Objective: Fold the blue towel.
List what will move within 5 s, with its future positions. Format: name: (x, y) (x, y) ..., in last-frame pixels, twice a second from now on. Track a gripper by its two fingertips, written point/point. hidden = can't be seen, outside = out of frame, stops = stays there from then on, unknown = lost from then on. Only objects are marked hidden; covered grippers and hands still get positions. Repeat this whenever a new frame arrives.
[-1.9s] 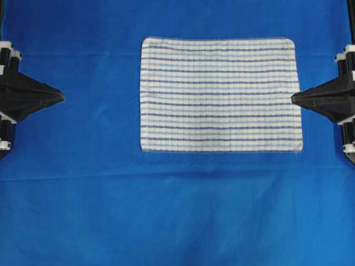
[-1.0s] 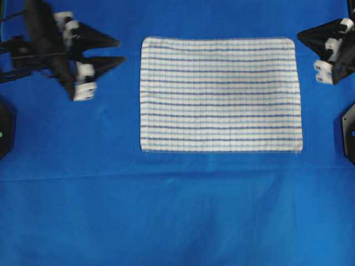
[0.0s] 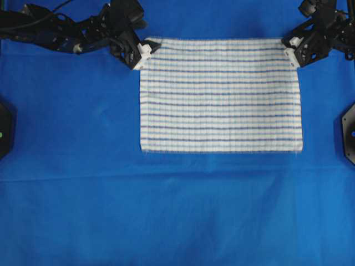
blue-striped white towel: (220, 95) (220, 94) (221, 91) (221, 99) (221, 117) stops
robot's left gripper: (148, 22)/(163, 46) (155, 34)/(156, 37) (156, 26)/(158, 28) (152, 42)/(154, 45) (148, 92)/(148, 96) (151, 121)/(151, 124) (151, 121)/(151, 126) (150, 93)/(152, 120) (151, 83)/(156, 109) (152, 81)/(157, 105) (151, 94)/(151, 97)
robot's right gripper: (280, 44)/(300, 27) (285, 41)/(292, 34) (289, 35)/(297, 28) (295, 52)/(303, 43) (293, 95)/(298, 86) (295, 121)/(300, 111) (294, 123)/(299, 114) (289, 116)/(303, 91) (289, 104)/(306, 81) (284, 102)/(301, 80) (288, 97)/(294, 89)

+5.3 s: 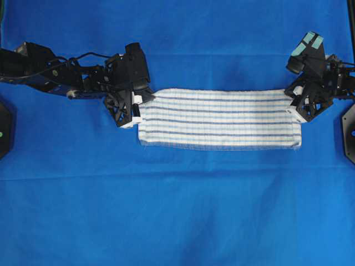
blue-striped white towel: (220, 119) (218, 106) (222, 88) (228, 95) (235, 93) (226, 91) (239, 97) (237, 103) (226, 106) (219, 107) (214, 108)
robot's left gripper: (151, 94)/(151, 97) (149, 85)/(149, 88) (149, 82)/(150, 86) (156, 106)/(156, 110) (187, 150)/(187, 154) (217, 167)/(216, 171) (242, 172)/(241, 176) (260, 177)/(259, 181) (212, 174)/(212, 178) (208, 176)/(208, 179) (204, 175)/(203, 198)
robot's right gripper: (288, 97)/(294, 89) (289, 82)/(296, 73) (296, 79)/(302, 68) (295, 67)/(302, 57) (277, 30)/(285, 21) (236, 11)/(243, 2) (240, 12)/(247, 3) (245, 18)/(252, 9) (205, 25)/(210, 15) (199, 26)/(204, 17) (192, 41)/(205, 11)

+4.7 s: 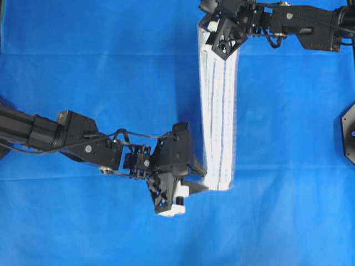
blue-striped white towel: (219, 107) (210, 108) (205, 109) (205, 109) (205, 109) (205, 109) (205, 109) (205, 109) (205, 108) (205, 101) (204, 93)
robot's left gripper: (207, 175)/(207, 189) (197, 164)/(195, 189) (171, 89)/(173, 113) (136, 61)/(140, 84) (141, 59)/(145, 84) (175, 18)/(186, 52) (186, 13)/(198, 41) (191, 30)/(194, 36) (192, 35)/(193, 38) (189, 24)/(191, 28) (188, 15)/(190, 18)
robot's right gripper: (199, 27)/(204, 18) (193, 42)/(204, 13) (227, 65)/(237, 35) (254, 87)/(263, 58) (253, 86)/(262, 57) (245, 44)/(263, 16) (231, 44)/(248, 21) (233, 43)/(242, 31) (233, 44)/(239, 35) (230, 33)/(237, 24) (232, 25)/(239, 16)

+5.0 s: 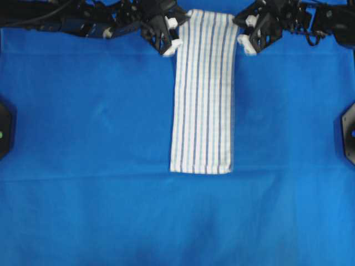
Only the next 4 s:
blue-striped white towel: (204, 93) (203, 112) (202, 127) (202, 132) stops
robot's left gripper: (188, 14)/(190, 18) (184, 57)/(185, 61) (183, 113)/(183, 116) (181, 142)/(181, 146) (180, 141)/(180, 147) (176, 132)/(175, 151) (124, 113)/(122, 136) (65, 100)/(61, 126) (49, 105)/(46, 129)
robot's right gripper: (232, 25)/(239, 16) (233, 62)/(239, 52) (231, 113)/(234, 101) (232, 138)/(234, 126) (231, 141)/(233, 129) (225, 155)/(229, 126) (250, 146)/(252, 112) (297, 134)/(296, 97) (302, 142)/(299, 107)

